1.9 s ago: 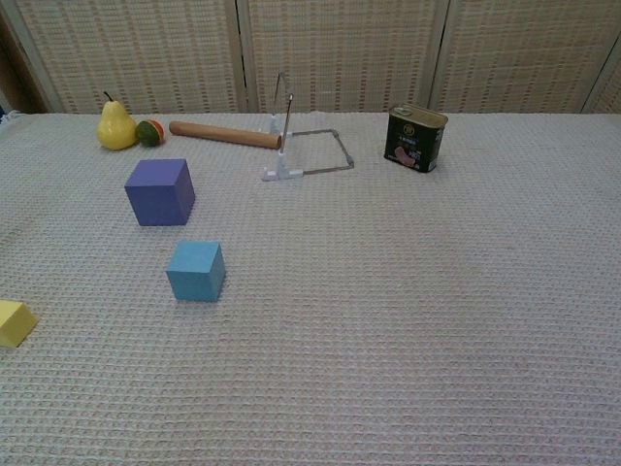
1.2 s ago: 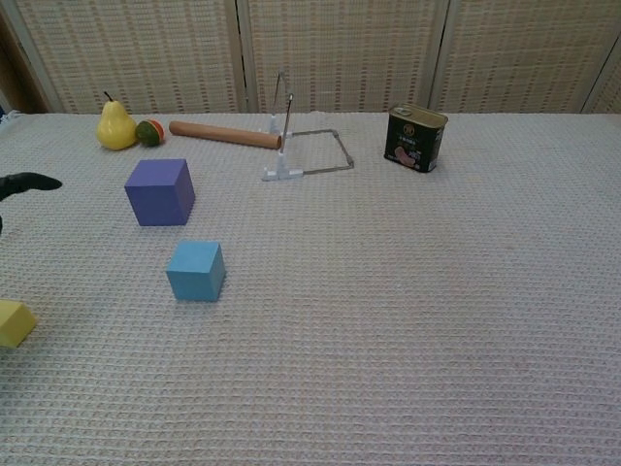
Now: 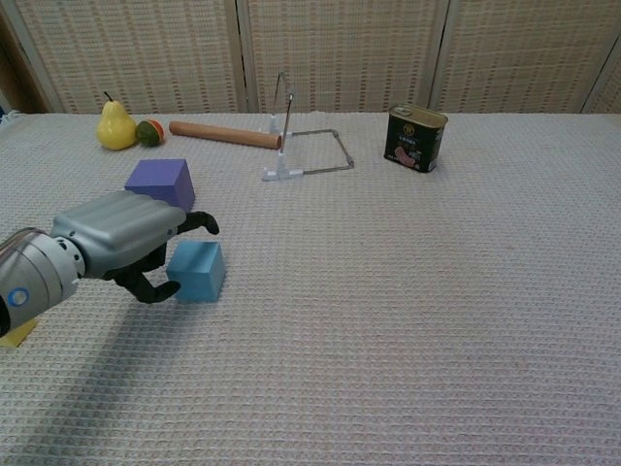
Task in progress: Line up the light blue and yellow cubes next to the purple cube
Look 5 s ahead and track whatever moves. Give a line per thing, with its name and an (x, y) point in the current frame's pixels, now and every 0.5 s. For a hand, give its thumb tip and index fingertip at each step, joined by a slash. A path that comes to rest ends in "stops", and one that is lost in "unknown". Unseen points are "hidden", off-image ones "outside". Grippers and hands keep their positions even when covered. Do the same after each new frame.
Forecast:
light blue cube: (196, 271) (198, 269) (168, 242) (148, 231) (152, 232) (152, 232) (152, 232) (153, 230) (153, 226) (154, 222) (154, 220)
robot hand: (180, 284)/(215, 233) (181, 279)/(208, 243) (153, 250)/(177, 217) (134, 238)/(158, 207) (136, 235)/(168, 195) (146, 254)/(181, 215) (118, 273)/(159, 246) (109, 270)/(151, 249) (111, 262)/(151, 243) (112, 260)/(152, 241) (108, 269)/(147, 241)

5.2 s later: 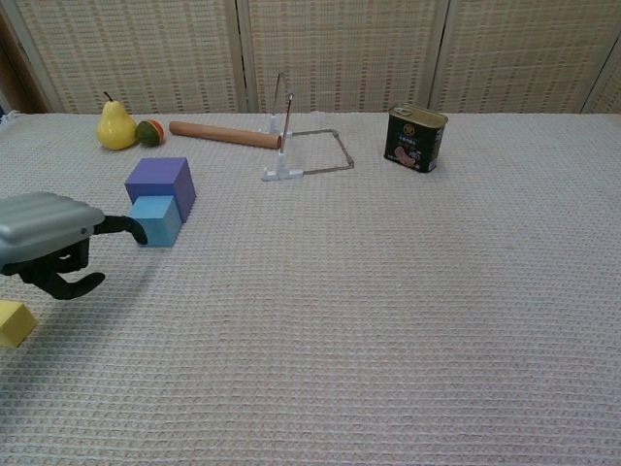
yellow cube: (11, 322) (11, 322) (11, 322) (19, 313) (77, 283) (124, 262) (132, 251) (142, 252) (146, 255) stops
robot hand: (104, 276)/(144, 243) (21, 329)/(79, 277) (0, 340)/(35, 301) (11, 326)/(37, 302) (72, 296)/(95, 273) (122, 273)/(141, 252) (132, 261)/(148, 242) (142, 262)/(159, 239) (143, 268)/(175, 226) (126, 286)/(161, 245) (103, 313)/(139, 274)

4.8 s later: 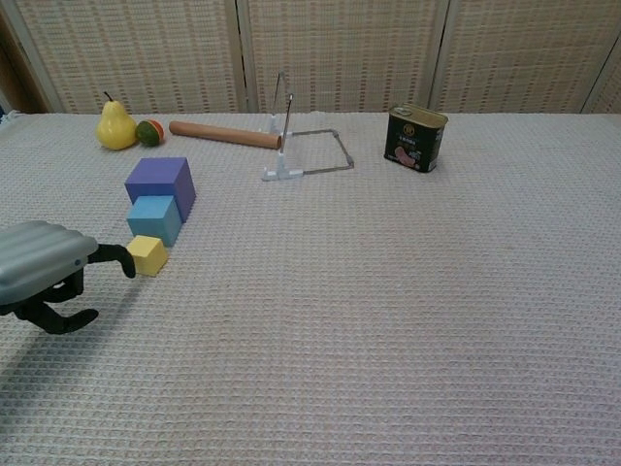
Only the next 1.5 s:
robot hand: (97, 313)/(131, 277) (113, 314)/(151, 269) (113, 308)/(150, 265) (110, 308)/(148, 265)

